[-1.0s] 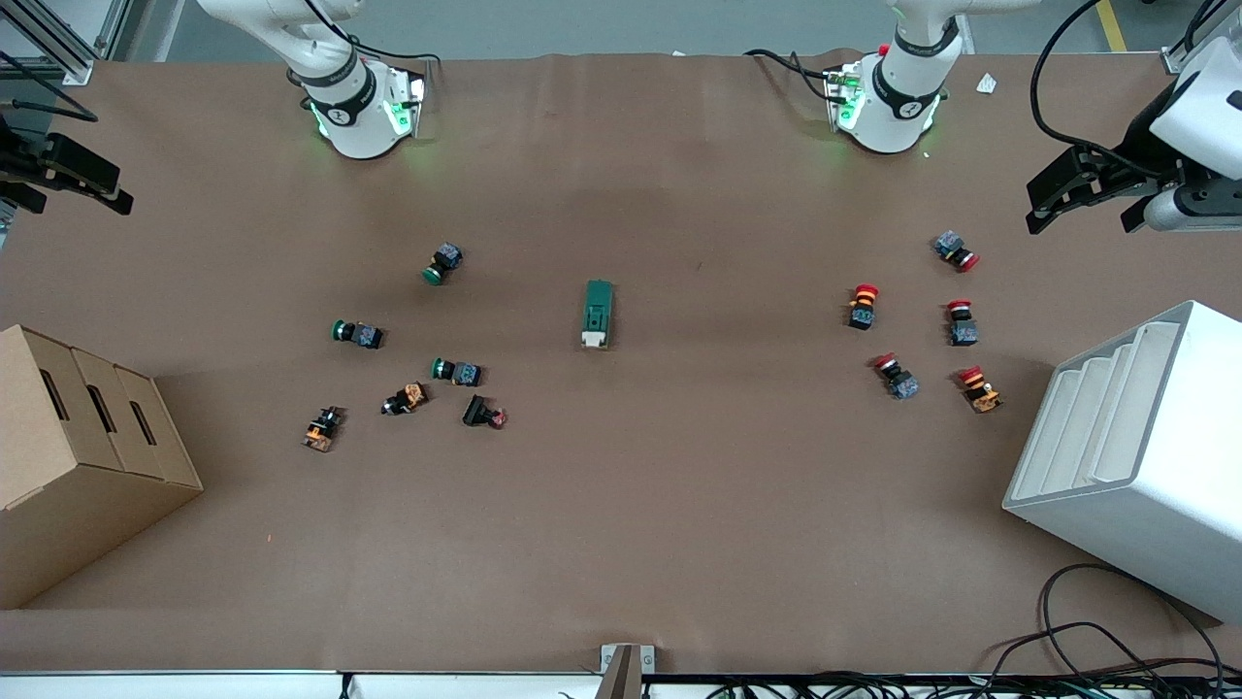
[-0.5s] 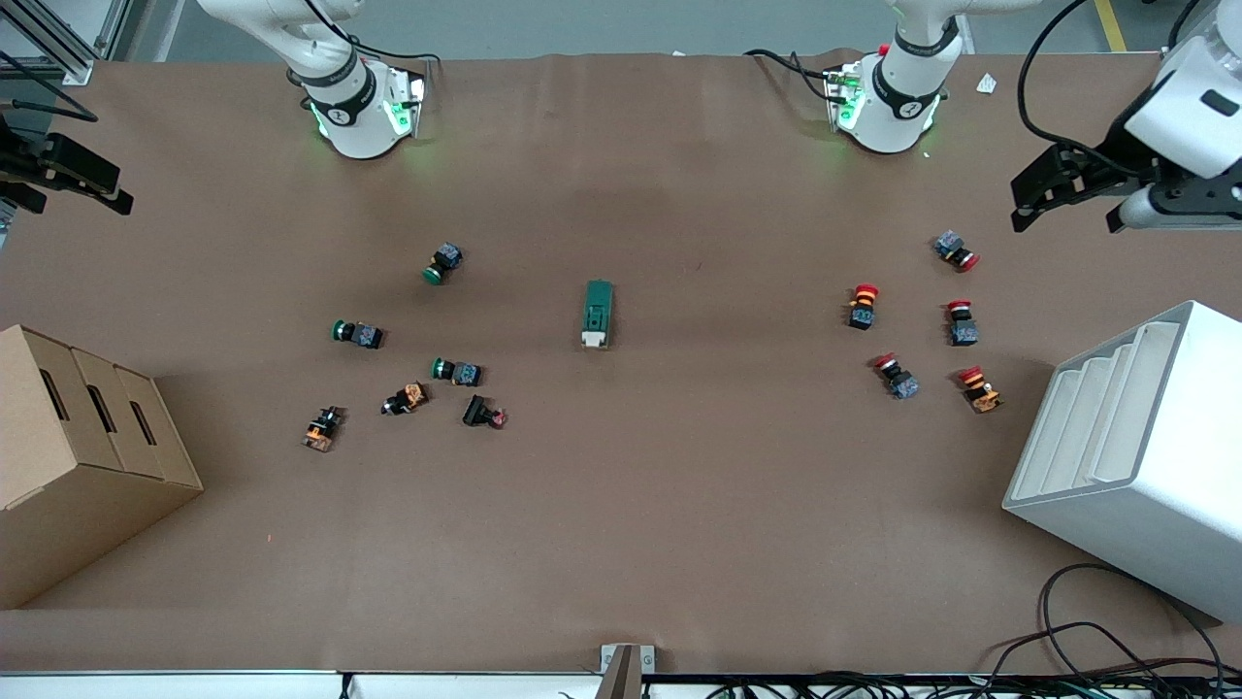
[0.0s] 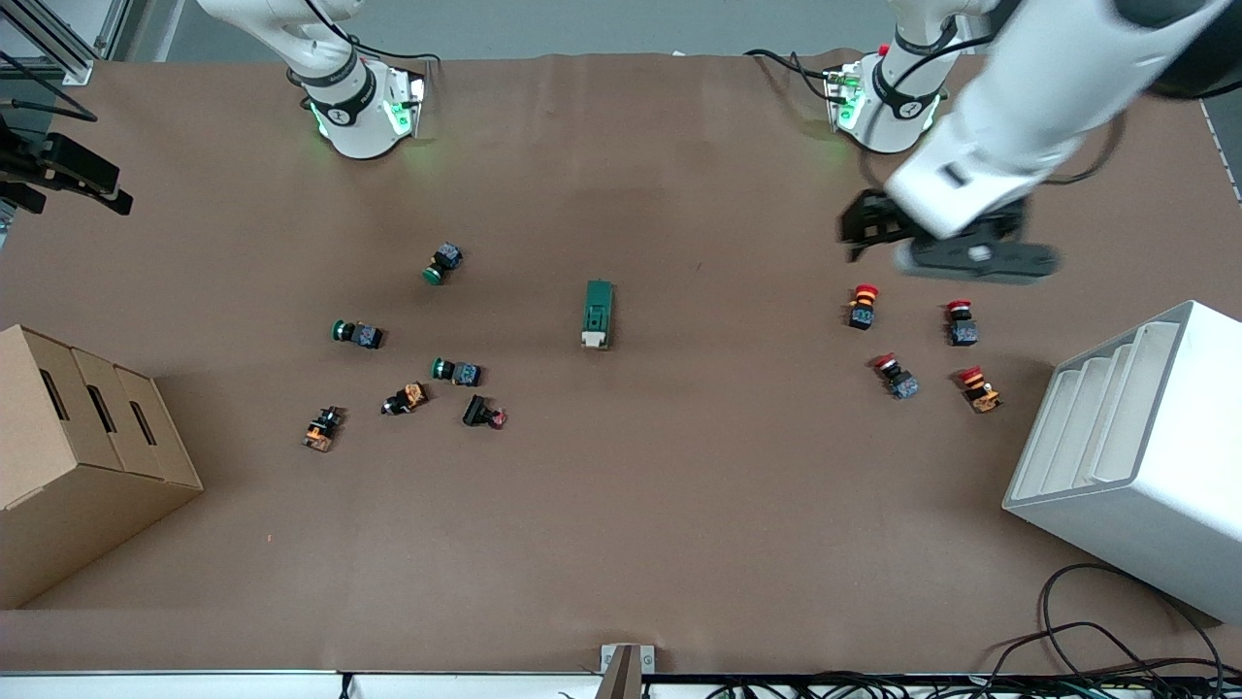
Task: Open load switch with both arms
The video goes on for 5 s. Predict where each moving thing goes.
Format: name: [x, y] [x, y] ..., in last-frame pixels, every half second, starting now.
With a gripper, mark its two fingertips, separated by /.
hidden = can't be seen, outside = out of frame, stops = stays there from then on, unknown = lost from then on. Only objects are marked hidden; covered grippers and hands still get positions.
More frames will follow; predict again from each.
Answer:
robot's left gripper: [856, 256]/[935, 263] [685, 283]/[750, 285] [601, 297]/[656, 291] [575, 289]/[624, 284] [562, 286]/[609, 287] [579, 307]/[625, 309] stops
robot's right gripper: [47, 207]/[128, 208] [56, 225]/[134, 227] [128, 303]/[196, 306] [225, 298]/[281, 329] [401, 324]/[435, 373] [517, 339]/[533, 389] [565, 325]/[573, 374] [584, 298]/[594, 346] [582, 267]/[595, 316] [580, 246]/[594, 294] [583, 240]/[597, 287]

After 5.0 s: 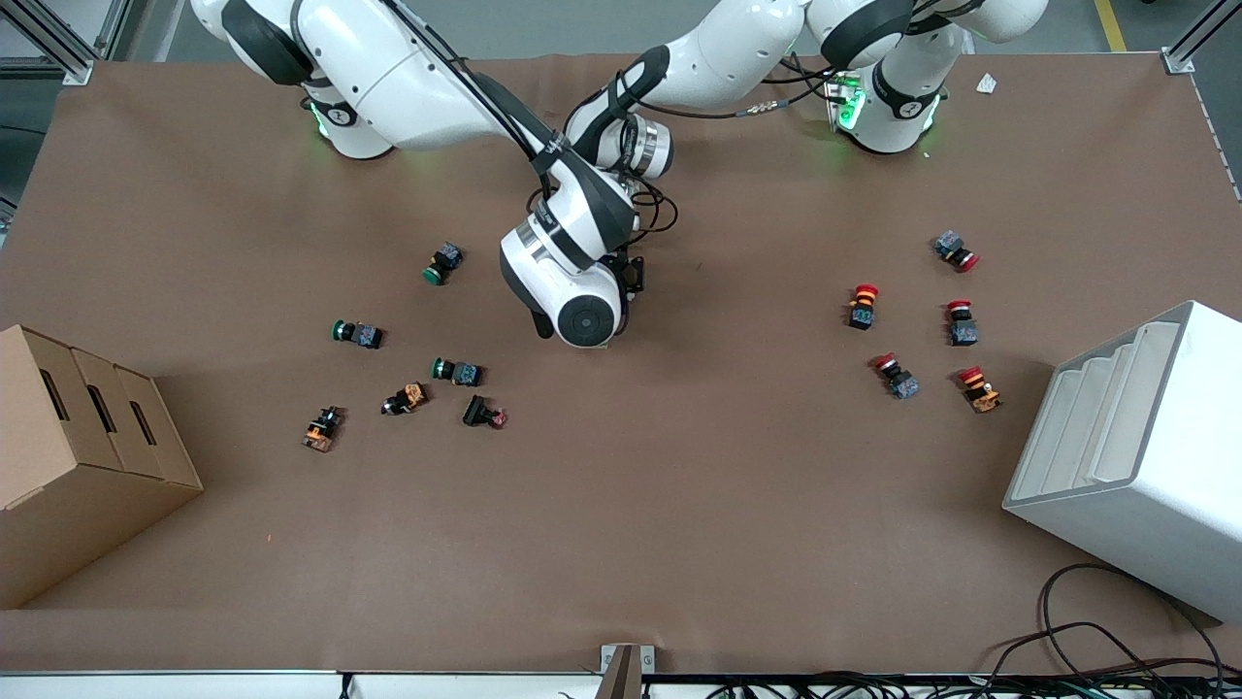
robot's left gripper: [576, 308]/[622, 314] [576, 309]/[622, 314] [576, 309]/[622, 315] [576, 309]/[622, 315] [573, 309]/[619, 315] [552, 289]/[601, 285] [553, 291]/[612, 275] [706, 342]/[780, 326] [871, 324]/[956, 315] [1022, 263]/[1114, 265] [1026, 231]/[1113, 234]
robot's right gripper: [583, 240]/[596, 287] [582, 243]/[595, 289] [484, 288]/[517, 332] [341, 359]/[396, 387] [205, 391]/[273, 400] [180, 387]/[246, 399] [165, 371]/[233, 382] [161, 358]/[231, 366] [144, 328]/[216, 335] [115, 302]/[193, 307] [99, 257]/[177, 261]

